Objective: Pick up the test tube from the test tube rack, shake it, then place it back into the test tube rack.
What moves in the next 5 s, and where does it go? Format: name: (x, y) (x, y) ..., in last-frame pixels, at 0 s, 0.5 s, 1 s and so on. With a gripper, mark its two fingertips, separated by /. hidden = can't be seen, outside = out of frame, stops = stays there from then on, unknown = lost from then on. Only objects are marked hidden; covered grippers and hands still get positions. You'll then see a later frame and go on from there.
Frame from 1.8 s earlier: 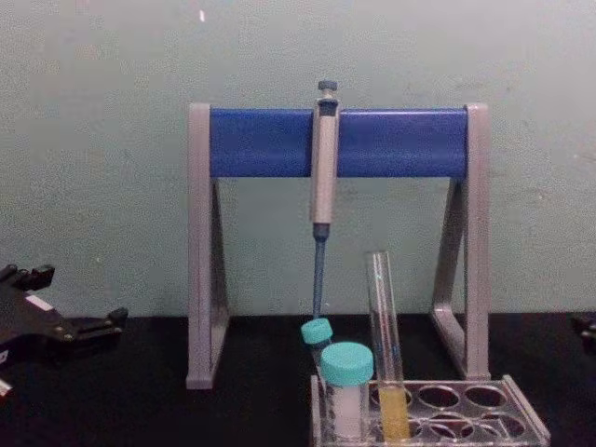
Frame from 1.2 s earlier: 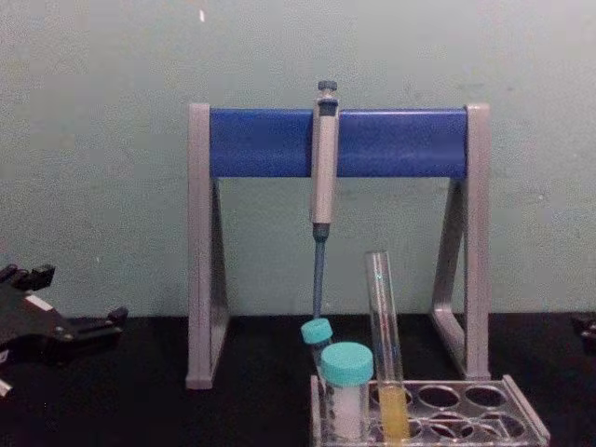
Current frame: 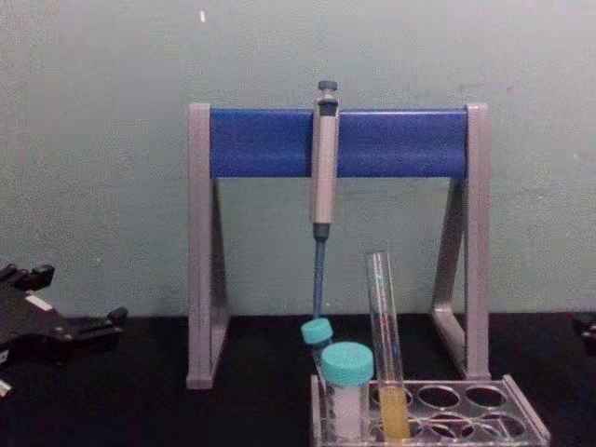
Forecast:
robot's right gripper: (580, 320)/outside (543, 328)/outside (460, 340)/(530, 305) (391, 328)/(458, 296) (359, 317)/(425, 290) (345, 317)/(409, 292) (332, 324)/(396, 299) (332, 326)/(397, 300) (344, 319)/(383, 303) (359, 314)/(375, 308) (360, 313)/(375, 307)

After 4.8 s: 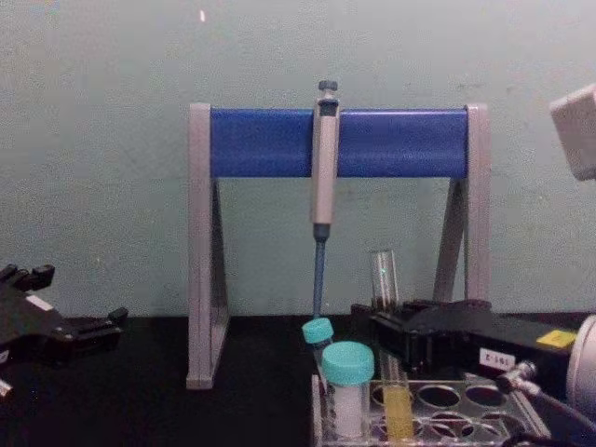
glass test tube with yellow liquid: (392, 351) (393, 345) (399, 337) (403, 321) (411, 277) (420, 230) (420, 227) (464, 235) (421, 244) (423, 237) (436, 225)
robot's right gripper: (359, 314)/(375, 308) (361, 304)/(376, 298) (368, 295)/(384, 288) (373, 265)/(389, 259) (384, 197)/(399, 191) (394, 174)/(409, 169) (395, 174)/(410, 169) (436, 178)/(451, 172) (393, 190)/(408, 185) (387, 170)/(402, 165) (409, 170)/(424, 165)

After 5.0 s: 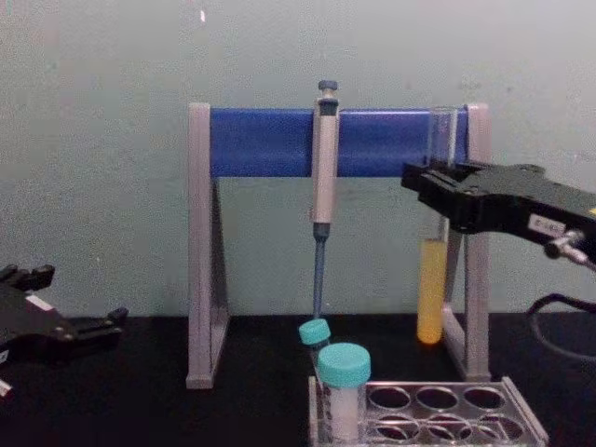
glass test tube with yellow liquid: (436, 225) (463, 253) (414, 252) (420, 228) (449, 226) (472, 249) (423, 265) (412, 241) (419, 238) (426, 236) (431, 237)
robot's right gripper: (409, 170)/(424, 165) (433, 194)/(448, 188) (379, 190)/(395, 185) (396, 171)/(411, 166) (423, 167)/(438, 162) (452, 191)/(467, 185) (388, 203)/(403, 197) (391, 181)/(406, 176) (405, 178)/(420, 173) stops

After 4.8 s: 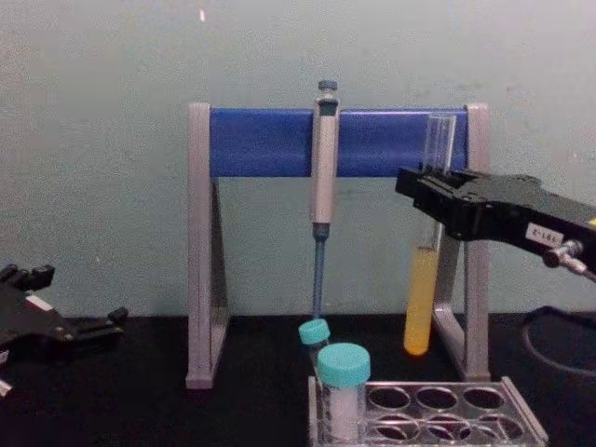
glass test tube with yellow liquid: (429, 236) (432, 242) (425, 260) (415, 289) (407, 313) (402, 331) (398, 343) (395, 350) (396, 350) (405, 350) (403, 350)
robot's right gripper: (405, 176)/(420, 172) (409, 179)/(424, 175) (397, 194)/(410, 188) (387, 223)/(399, 217) (376, 248)/(389, 241) (371, 280)/(384, 272) (367, 301)/(380, 294) (364, 312)/(377, 305) (365, 312)/(378, 305) (348, 318)/(386, 297) (341, 324)/(396, 294)

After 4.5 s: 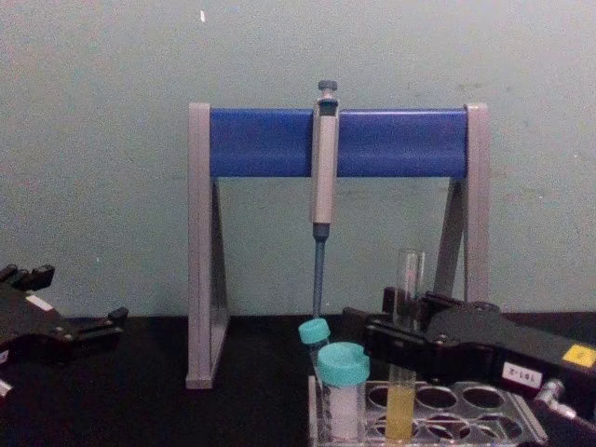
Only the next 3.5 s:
robot's right gripper: (348, 318)/(386, 297) (341, 324)/(396, 294) (348, 300)/(404, 272) (450, 185)/(518, 161) (538, 274)/outside (536, 375)/outside (535, 387)/outside (535, 386)/outside

